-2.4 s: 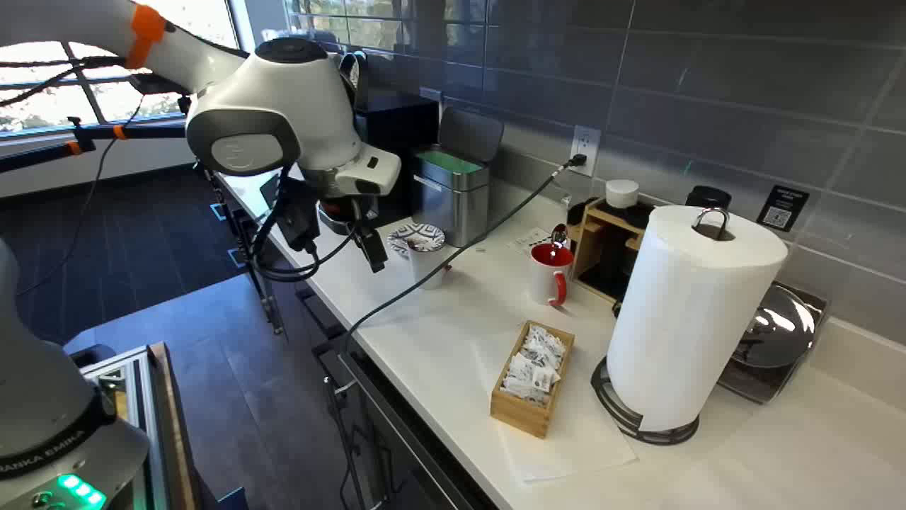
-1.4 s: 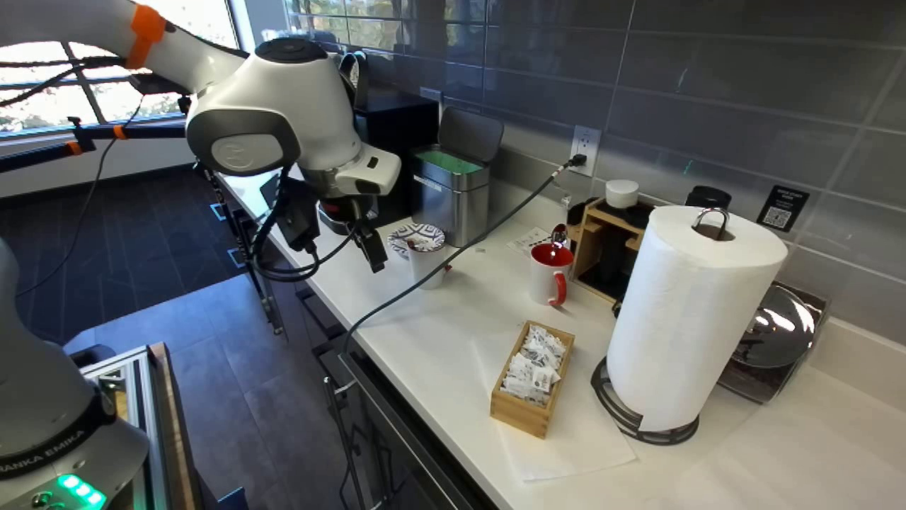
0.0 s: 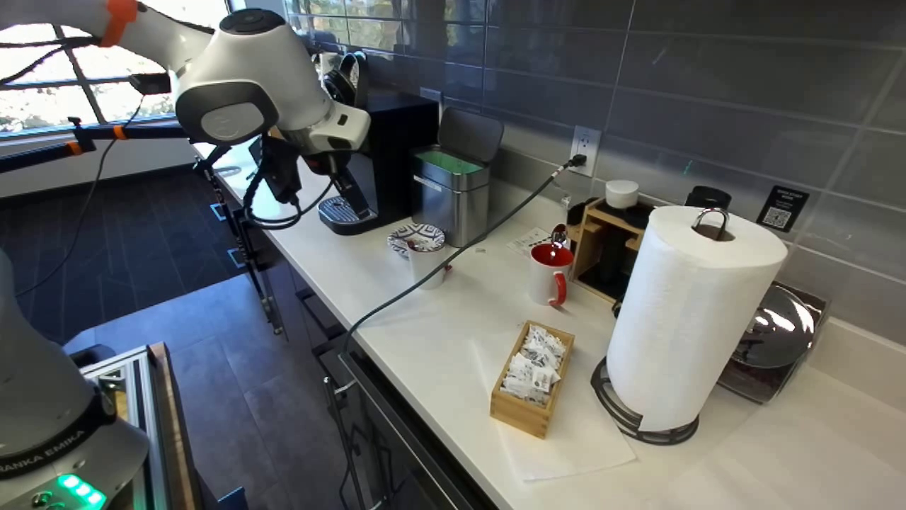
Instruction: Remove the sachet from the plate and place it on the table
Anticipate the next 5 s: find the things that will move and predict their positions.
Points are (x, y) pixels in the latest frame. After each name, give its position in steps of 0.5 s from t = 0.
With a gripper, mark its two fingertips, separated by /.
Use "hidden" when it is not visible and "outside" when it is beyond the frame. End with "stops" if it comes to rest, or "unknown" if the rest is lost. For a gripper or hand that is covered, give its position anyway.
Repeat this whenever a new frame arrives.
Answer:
gripper: (364, 216)/(345, 190) (354, 166)/(328, 154) (358, 182)/(328, 181) (372, 212)/(343, 211) (377, 225)/(350, 222) (390, 217)/(367, 214) (395, 218)/(374, 217) (408, 233)/(388, 232) (418, 243)/(401, 242) (417, 240)/(399, 237) (419, 232)/(400, 228)

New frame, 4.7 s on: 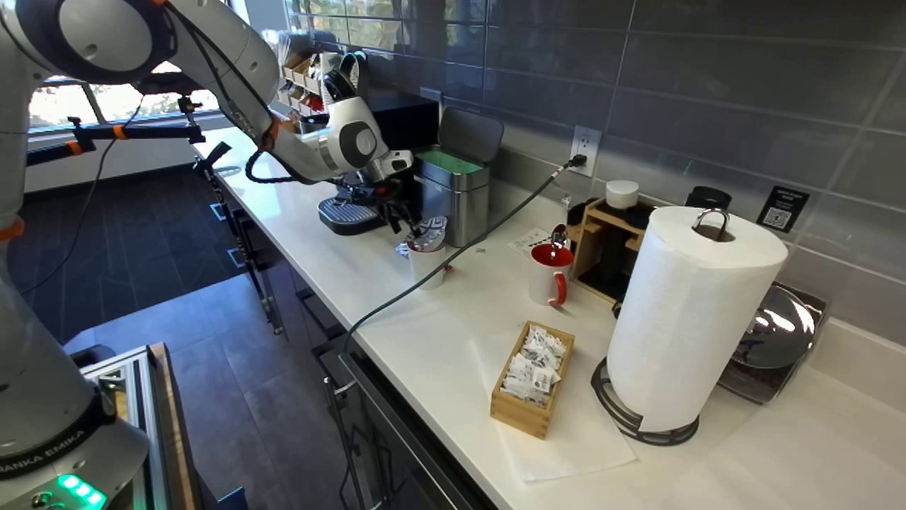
crumpled white sachet: (425, 237) (425, 237) (424, 236) (423, 235) (422, 233) (419, 226) (416, 214) (455, 255) (487, 315) (488, 324) (488, 334)
gripper: (418, 235)/(399, 232) (419, 232)/(400, 228) (420, 240)/(404, 236) (418, 245)/(410, 243) (416, 242)/(414, 241) (411, 225)/(410, 224) (415, 217)/(413, 216) (450, 258)/(449, 257) (480, 317)/(479, 316) (487, 319)/(482, 314) (480, 291)/(465, 273)

